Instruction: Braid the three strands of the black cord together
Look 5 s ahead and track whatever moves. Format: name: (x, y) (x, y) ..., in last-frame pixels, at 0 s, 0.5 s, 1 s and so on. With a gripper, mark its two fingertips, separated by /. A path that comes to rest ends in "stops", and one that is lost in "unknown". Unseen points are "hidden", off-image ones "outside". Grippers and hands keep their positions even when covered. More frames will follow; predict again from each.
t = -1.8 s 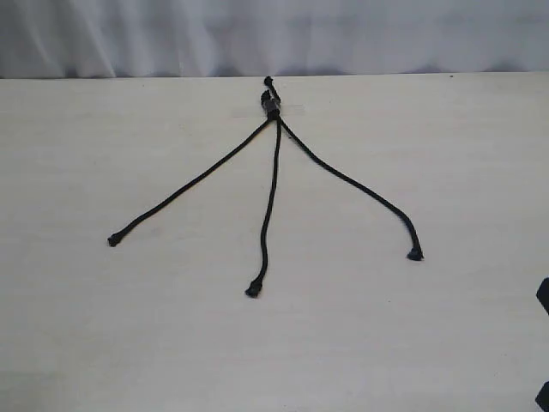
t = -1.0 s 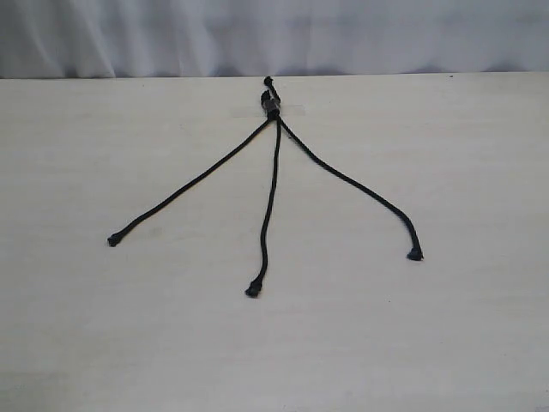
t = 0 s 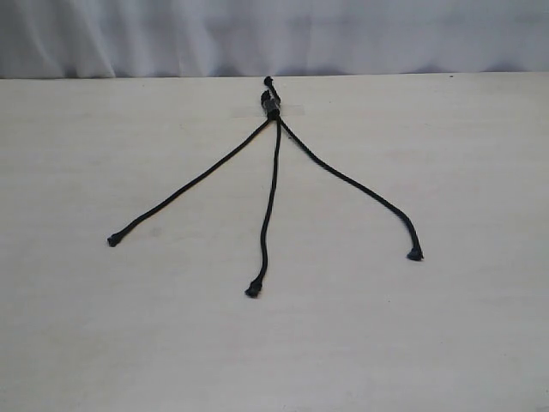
black three-strand cord: (271, 179) (271, 179) (271, 179) (272, 178) (274, 178) (276, 177) (284, 179) (283, 179) (282, 181) (285, 186) (286, 187)
robot's left gripper: outside outside (51, 217)/(51, 217) (60, 192)/(61, 192) (60, 186)/(60, 186) (100, 218)/(134, 224) (150, 251)/(151, 251) (218, 307)/(222, 309) (209, 314)/(235, 327) (188, 221)/(189, 221) (222, 205)/(245, 211)
robot's right gripper: outside (451, 235)/(454, 235) (336, 241)/(339, 241) (257, 250)/(284, 242) (276, 259)/(281, 257) (299, 233)/(303, 232) (290, 227)/(294, 227) (234, 171)/(237, 171) (192, 157)/(228, 161) (279, 155)/(314, 157) (288, 175)/(324, 177)

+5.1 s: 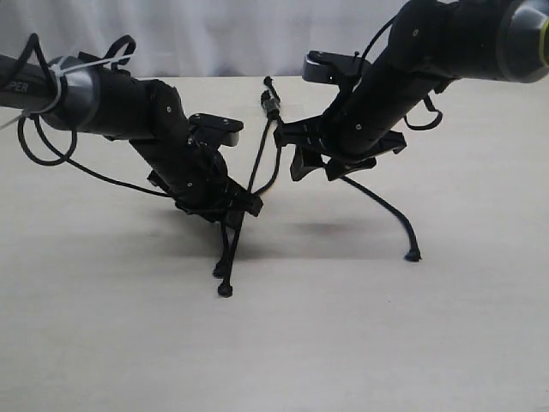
black three-strand cord: (286, 187) (274, 184) (276, 184) (284, 182) (293, 181) (284, 185) (276, 189) (272, 193) (273, 196) (274, 196) (280, 196)
robot's left gripper: (217, 219)/(240, 225) (193, 211)/(195, 212) (161, 219)/(191, 223) (173, 241)/(192, 244) (261, 257)/(263, 257) (280, 260)/(281, 260) (250, 223)/(251, 223) (213, 228)/(237, 229) (245, 252)/(274, 269) (275, 284)/(280, 288) (212, 206)/(212, 206)
robot's right gripper: (289, 175)/(324, 176) (276, 186)/(312, 185) (193, 257)/(239, 242) (279, 238)/(283, 236) (384, 196)/(387, 195) (393, 221)/(396, 220) (317, 263)/(320, 263) (308, 231)/(336, 233) (370, 185)/(398, 192) (370, 185)/(398, 191) (375, 205)/(399, 209)

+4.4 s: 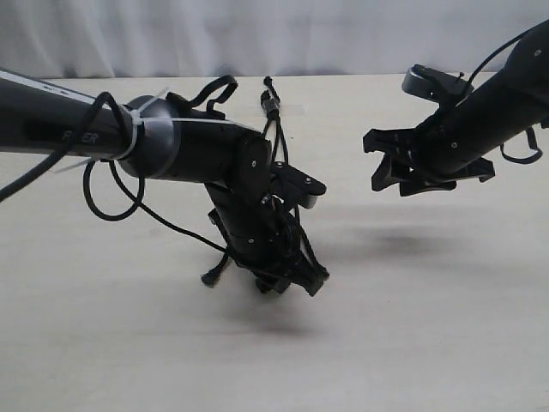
black three-strand cord: (273, 196) (279, 196) (285, 196) (291, 196) (291, 196) (291, 196) (291, 196) (292, 190) (292, 187) (290, 190) (287, 191)
robot's left gripper: (269, 278)/(288, 292) (228, 212)/(228, 213) (208, 247)/(209, 248) (280, 276)/(281, 277) (218, 204)/(244, 212) (185, 180)/(211, 189) (183, 183)/(209, 192) (184, 183)/(210, 192) (184, 183)/(210, 192) (192, 179)/(218, 187) (198, 225)/(225, 227)
robot's right gripper: (370, 185)/(398, 191) (373, 196)/(397, 200) (363, 205)/(386, 210) (358, 201)/(389, 207) (344, 225)/(376, 229) (279, 272)/(317, 261) (289, 290)/(305, 284) (319, 252)/(322, 250) (339, 211)/(342, 209) (341, 239)/(344, 237) (324, 270)/(326, 268)

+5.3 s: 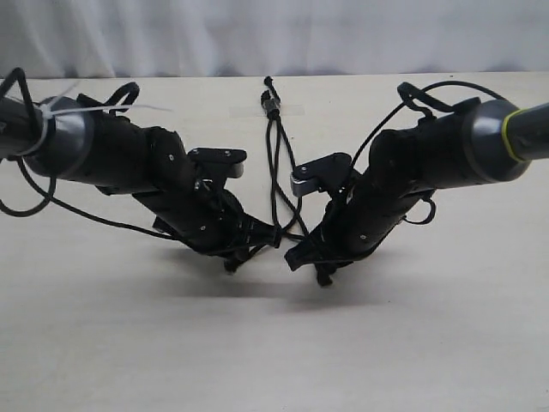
black three-strand cord: (285, 191) (254, 176) (223, 161) (210, 165) (210, 176) (210, 176) (210, 176) (240, 185) (269, 194) (276, 196) (275, 196)
robot's left gripper: (240, 257)/(247, 258) (255, 271)/(256, 271) (215, 226)/(216, 226) (73, 254)/(73, 254) (116, 232)/(117, 232) (178, 209)/(190, 211) (169, 233)/(181, 238) (209, 258)/(211, 258) (287, 277)/(289, 278) (278, 270)/(312, 281) (159, 146)/(176, 148)
robot's right gripper: (321, 270)/(324, 269) (321, 271)/(324, 270) (331, 252)/(361, 245) (462, 207)/(465, 206) (453, 203)/(457, 202) (446, 196)/(450, 196) (446, 197)/(450, 196) (445, 188)/(449, 188) (445, 185)/(449, 185) (445, 185)/(449, 185) (393, 207)/(396, 207)

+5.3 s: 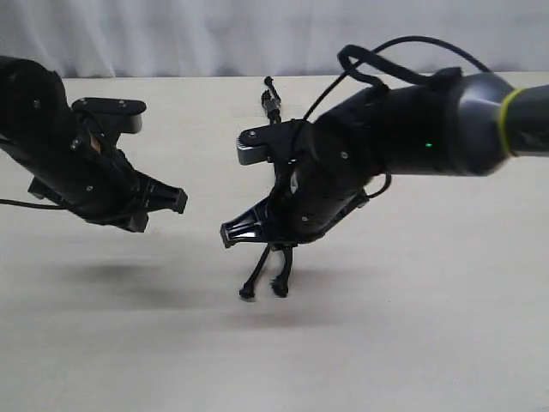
robot's left gripper: (142, 225)/(142, 225) (140, 236)/(140, 236) (140, 236)/(140, 236) (141, 234)/(141, 234) (141, 234)/(142, 234) (55, 208)/(55, 208) outside outside outside outside outside
robot's right gripper: (272, 244)/(281, 241) (263, 270)/(292, 261) (282, 268)/(286, 266) (290, 242)/(294, 240) (292, 264)/(319, 246) (476, 238)/(481, 237) outside outside outside outside outside

